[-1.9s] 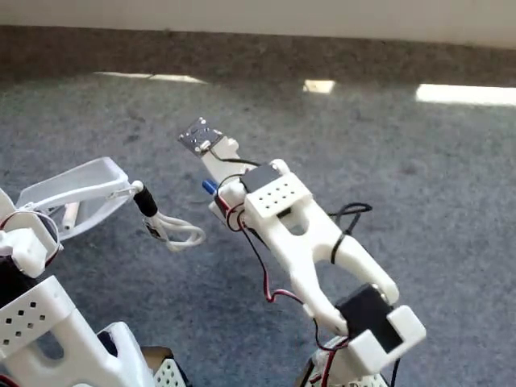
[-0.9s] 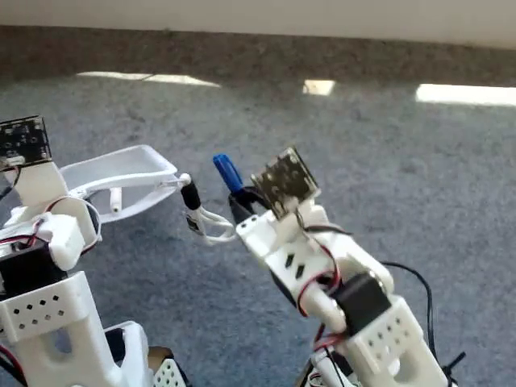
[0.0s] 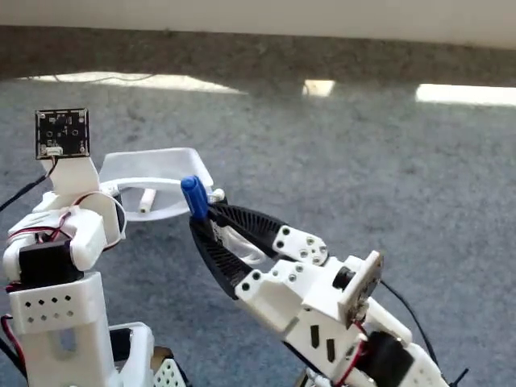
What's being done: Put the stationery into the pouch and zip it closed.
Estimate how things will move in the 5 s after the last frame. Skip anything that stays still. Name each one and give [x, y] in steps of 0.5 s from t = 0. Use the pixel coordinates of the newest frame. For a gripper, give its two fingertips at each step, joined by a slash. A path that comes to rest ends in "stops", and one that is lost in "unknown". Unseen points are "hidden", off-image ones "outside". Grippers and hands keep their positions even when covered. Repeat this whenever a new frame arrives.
blue pen: [202, 214] [192, 205] [181, 196] [170, 187] [164, 180] [161, 180] [165, 189] hidden hidden hidden hidden
right gripper: [192, 219]/[207, 206] [182, 205]/[198, 194] [172, 192]/[188, 182] [162, 179]/[178, 169] [153, 174]/[169, 163] [148, 176]/[163, 165] [147, 192]/[167, 169] [148, 206]/[161, 190] [142, 204]/[148, 200] [130, 196]/[136, 193] [159, 197]/[164, 193]

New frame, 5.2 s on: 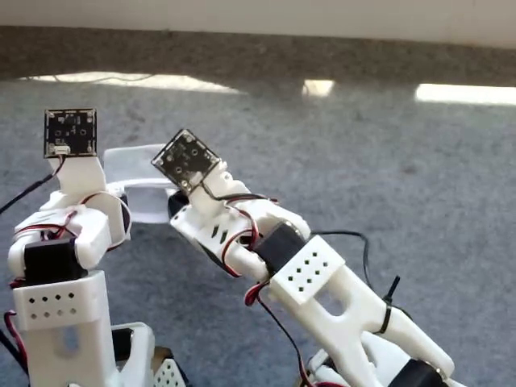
right gripper: [170, 198]/[176, 193] [198, 198]/[203, 193] [216, 198]/[223, 193] [211, 212]/[227, 197] [206, 225]/[231, 202] [203, 230]/[233, 202] [201, 223]/[234, 194] [200, 220]/[233, 190] [201, 218]/[222, 199] [203, 216]/[214, 207] [206, 220]/[217, 210]

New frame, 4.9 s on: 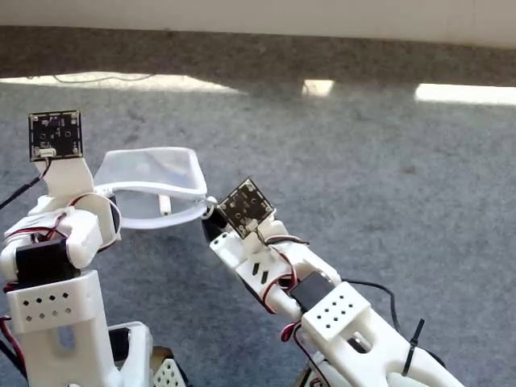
translucent white zip pouch: [151, 185] [156, 189] [166, 193] [159, 197] [179, 203] [199, 208] [246, 235] [295, 258] [318, 258] [322, 242] [324, 236]
blue pen: hidden hidden [180, 197] [177, 199] hidden hidden [255, 267] [270, 284] hidden hidden hidden
left gripper: [94, 185]/[102, 187] [97, 186]/[105, 188] [88, 187]/[96, 188] [66, 188]/[74, 189] [108, 178]/[116, 181] [150, 169]/[158, 173] [231, 184]/[238, 191] [252, 195]/[281, 242] [221, 213]/[257, 275] [218, 224]/[249, 279] [240, 228]/[262, 266]
right gripper: [202, 217]/[214, 207] [216, 234]/[228, 224] [221, 253]/[232, 241] [221, 261]/[232, 248] [219, 289]/[228, 276] [217, 318]/[225, 304] [240, 334]/[249, 319] [252, 337]/[261, 322] [264, 308]/[276, 293] [275, 289]/[289, 273] [284, 276]/[298, 261]

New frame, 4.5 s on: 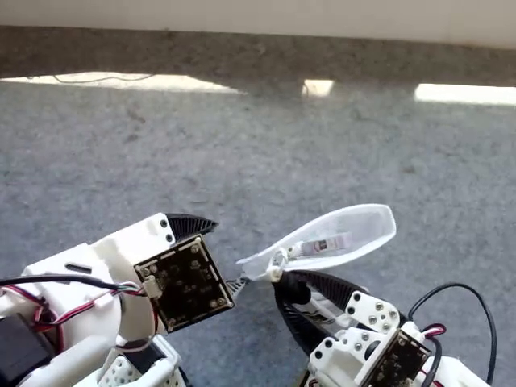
translucent white zip pouch: [322, 242] [324, 236] [325, 230] [323, 225] [308, 223] [296, 219] [292, 218] [292, 218] [291, 218] [288, 216] [285, 213]
left gripper: [218, 224]/[249, 279] [240, 228]/[262, 266] [262, 233]/[274, 253] [277, 236]/[282, 242] [266, 235]/[270, 241] [254, 231]/[259, 238] [249, 229]/[254, 235] [249, 229]/[254, 235] [249, 229]/[254, 235] [247, 227]/[252, 233] [244, 224]/[251, 231]
right gripper: [275, 289]/[289, 273] [284, 276]/[298, 261] [292, 264]/[307, 249] [301, 250]/[316, 235] [309, 228]/[327, 215] [333, 205]/[345, 199] [347, 193]/[357, 191] [306, 244]/[348, 214] [275, 248]/[312, 214] [266, 235]/[294, 210] [271, 222]/[293, 206]

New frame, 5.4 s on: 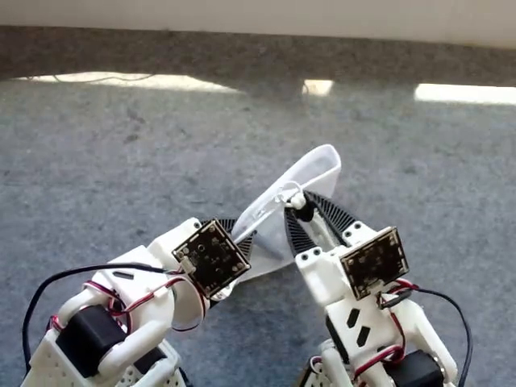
translucent white zip pouch: [285, 212] [288, 212] [290, 213] [293, 213] [290, 212] [272, 202] [244, 201] [219, 206] [208, 209] [204, 211] [203, 211]
blue pen: [259, 239] [260, 240] [261, 241] [262, 241] [260, 239] [250, 226] [237, 216] [221, 216] [203, 220] [195, 222] [195, 222]
left gripper: [246, 223]/[254, 231] [250, 223]/[259, 232] [252, 225]/[260, 234] [253, 224]/[262, 233] [248, 223]/[257, 232] [226, 202]/[237, 207] [184, 175]/[210, 177] [148, 159]/[187, 158] [134, 154]/[182, 149] [119, 156]/[151, 152] [116, 185]/[132, 184]
right gripper: [286, 208]/[306, 192] [318, 190]/[339, 175] [343, 173]/[365, 161] [361, 159]/[384, 147] [370, 154]/[404, 146] [349, 167]/[391, 157] [327, 180]/[368, 164] [317, 184]/[358, 166] [312, 186]/[349, 169] [311, 188]/[331, 178] [316, 199]/[325, 196]

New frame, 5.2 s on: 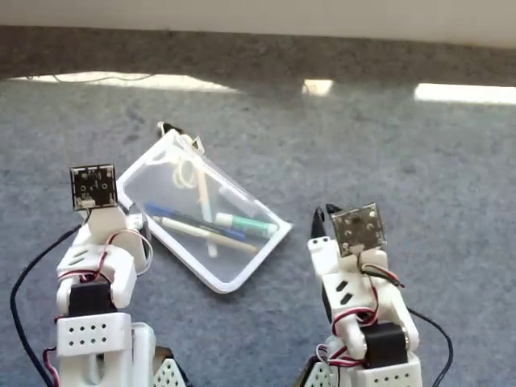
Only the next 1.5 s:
left gripper: [119, 202]/[134, 203] [134, 228]/[143, 230] [142, 235]/[150, 236] [145, 237]/[153, 238]
right gripper: [318, 207]/[327, 204] [312, 236]/[320, 235] [313, 259]/[321, 258] [313, 268]/[322, 267]

